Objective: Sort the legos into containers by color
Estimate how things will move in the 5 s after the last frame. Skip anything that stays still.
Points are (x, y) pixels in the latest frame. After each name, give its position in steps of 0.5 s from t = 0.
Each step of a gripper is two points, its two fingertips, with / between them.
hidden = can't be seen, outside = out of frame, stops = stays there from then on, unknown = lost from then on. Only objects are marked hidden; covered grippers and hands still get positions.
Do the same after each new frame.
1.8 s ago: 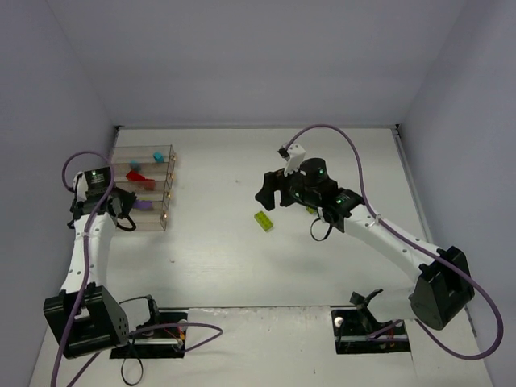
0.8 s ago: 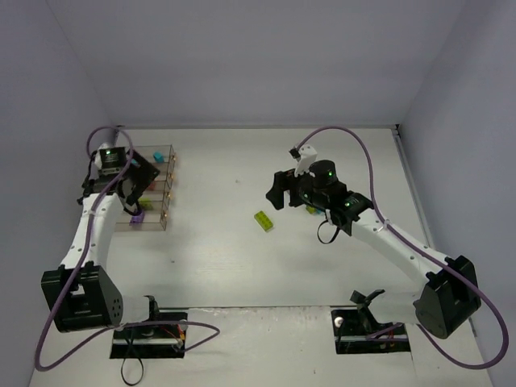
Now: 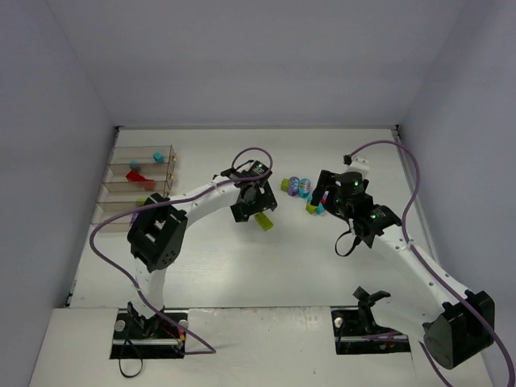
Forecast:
long lime green brick: (264, 221) (236, 208) (208, 194) (172, 193) (148, 194) (152, 193) (156, 195) hidden hidden hidden hidden
robot's left gripper: (248, 219)/(271, 210) (253, 225)/(263, 220) (224, 204)/(231, 200) (152, 197)/(155, 190) (145, 199)/(147, 191) (142, 198)/(146, 183) (144, 184)/(154, 168) (181, 187)/(200, 181) (194, 194)/(213, 191) (195, 200)/(214, 197) (196, 199)/(215, 196)
robot's right gripper: (314, 193)/(339, 198) (317, 198)/(341, 203) (314, 199)/(339, 205) (312, 200)/(336, 204) (312, 200)/(336, 204) (311, 201)/(335, 204) (308, 200)/(332, 202) (317, 194)/(338, 200) (306, 199)/(323, 208) (301, 201)/(325, 216) (305, 200)/(327, 216)

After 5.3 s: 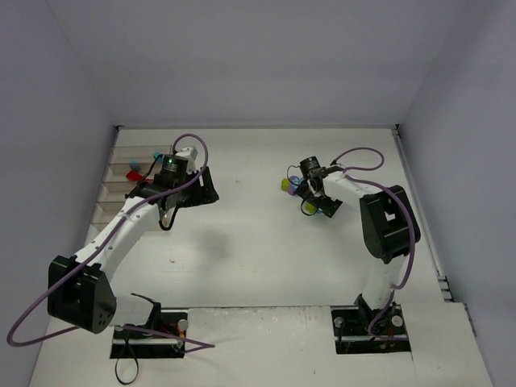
purple sloped brick: hidden hidden hidden (260, 188) (249, 193) (242, 195) (239, 195) (239, 193) (239, 193) (223, 191) (190, 189)
red curved brick: hidden hidden hidden (262, 195) (254, 197) (247, 199) (245, 197) (245, 196) (245, 196) (247, 197) (249, 200)
teal rectangular brick: (318, 206) (317, 206) (298, 205) (266, 200) (258, 203) (251, 204) (250, 202) (250, 202) (250, 202) (251, 204) (253, 207)
robot's left gripper: (197, 200)/(216, 197) (199, 200)/(218, 197) (204, 196)/(222, 193) (216, 181)/(232, 177) (228, 184)/(242, 180) (231, 187)/(244, 183) (242, 197)/(249, 195) (240, 193)/(252, 189) (242, 192)/(248, 190) (226, 182)/(232, 179) (172, 195)/(177, 190)
robot's right gripper: (305, 198)/(327, 214) (311, 201)/(323, 210) (281, 202)/(298, 201) (259, 208)/(269, 192) (252, 211)/(259, 192) (244, 213)/(250, 194) (244, 213)/(249, 193) (244, 212)/(249, 192) (244, 211)/(250, 191) (246, 215)/(251, 195) (249, 213)/(256, 194)

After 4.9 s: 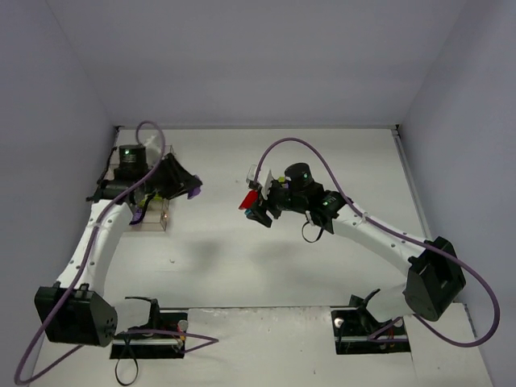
purple sloped brick: (194, 187) (166, 201) (147, 213) (155, 217) stops
red curved brick: (249, 200) (251, 202) (252, 203) (248, 202) (242, 201) (241, 203) (241, 204) (233, 196) (194, 176) (148, 166) (154, 173)
robot's left gripper: (192, 187)/(198, 183) (143, 214)/(147, 206) (136, 220)/(142, 203) (152, 183)/(165, 167) (229, 196)/(243, 188) (239, 198)/(248, 194) (240, 203)/(249, 199) (241, 200)/(247, 198) (194, 172)/(199, 167) (141, 164)/(144, 157) (141, 173)/(147, 158)
robot's right gripper: (248, 214)/(254, 195) (250, 214)/(259, 196) (252, 217)/(260, 199) (247, 216)/(255, 198) (241, 217)/(246, 198) (241, 217)/(246, 198) (241, 218)/(246, 199) (243, 217)/(249, 198) (252, 222)/(259, 204) (255, 220)/(263, 202) (256, 219)/(264, 201)

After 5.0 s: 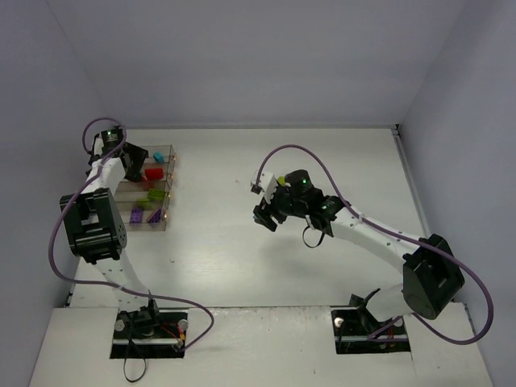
teal rectangular brick: (260, 213) (254, 202) (249, 193) (249, 193) (250, 193) (251, 193) (252, 190) (252, 192) (253, 190) (243, 183) (198, 165)
small lime green brick: hidden hidden hidden hidden hidden hidden (260, 194) (260, 195) hidden hidden (274, 202)
robot's left gripper: (141, 173)/(147, 158) (170, 153)/(180, 140) (237, 183)/(250, 177) (241, 196)/(255, 192) (246, 197)/(252, 196) (246, 196)/(252, 196) (246, 192)/(252, 192) (246, 195)/(252, 194) (247, 194)/(253, 194) (244, 191)/(249, 190) (193, 166)/(198, 162)
robot's right gripper: (256, 219)/(264, 201) (250, 207)/(257, 189) (244, 204)/(249, 184) (244, 203)/(249, 184) (244, 203)/(250, 184) (248, 207)/(257, 183) (257, 206)/(266, 188) (256, 203)/(265, 185) (254, 199)/(261, 186) (255, 198)/(259, 189) (272, 207)/(277, 200)

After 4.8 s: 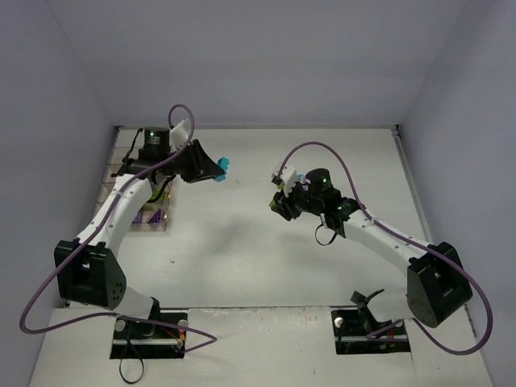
teal rectangular brick: (221, 169) (146, 157) (141, 155) (144, 162) (143, 163) (143, 163) (143, 163) (143, 163) hidden (143, 163) (143, 163)
small lime green brick: (274, 202) (274, 202) (274, 202) (271, 196) (264, 194) (259, 195) (257, 198) (255, 198) (214, 185) (154, 176) (135, 184)
robot's left gripper: (216, 174)/(222, 172) (146, 162)/(149, 155) (141, 157)/(144, 149) (140, 158)/(145, 143) (219, 159)/(230, 151) (249, 191)/(261, 188) (255, 197)/(263, 196) (255, 197)/(261, 197) (223, 186)/(229, 184) (143, 178)/(148, 172) (129, 190)/(133, 184)
robot's right gripper: (272, 207)/(277, 200) (272, 207)/(277, 199) (272, 206)/(277, 199) (269, 201)/(274, 194) (260, 196)/(264, 187) (256, 201)/(260, 192) (255, 202)/(258, 194) (254, 208)/(263, 185) (271, 200)/(289, 182) (299, 177)/(324, 180) (307, 184)/(332, 191)

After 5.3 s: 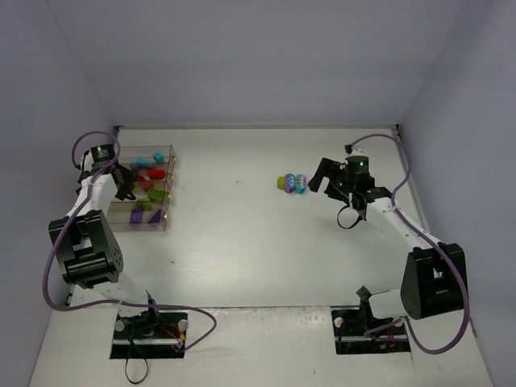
small lime green brick: (133, 187) hidden hidden hidden hidden hidden hidden (120, 195) stops
lime green rounded brick: (281, 183) (281, 183) (281, 183) (281, 183) (281, 183) (272, 190) (252, 205) (238, 199) stops
purple oval flower brick: (289, 183) (289, 183) (289, 183) (289, 183) (289, 184) (280, 191) (261, 208) (247, 201) stops
teal oval printed brick: (300, 184) (300, 184) (300, 184) (300, 184) (300, 184) hidden hidden (256, 204) (257, 201) stops
robot's left gripper: (126, 192)/(132, 182) (124, 190)/(135, 174) (165, 188)/(180, 178) (165, 197)/(181, 188) (164, 202)/(181, 193) (167, 206)/(183, 198) (196, 196)/(210, 190) (221, 197)/(233, 193) (230, 198)/(240, 196) (235, 197)/(241, 196) (236, 197)/(242, 196)
robot's right gripper: (310, 183)/(335, 191) (296, 181)/(321, 179) (294, 185)/(308, 165) (297, 196)/(305, 174) (294, 195)/(302, 174) (291, 195)/(297, 183) (268, 216)/(275, 201) (254, 210)/(261, 193) stops

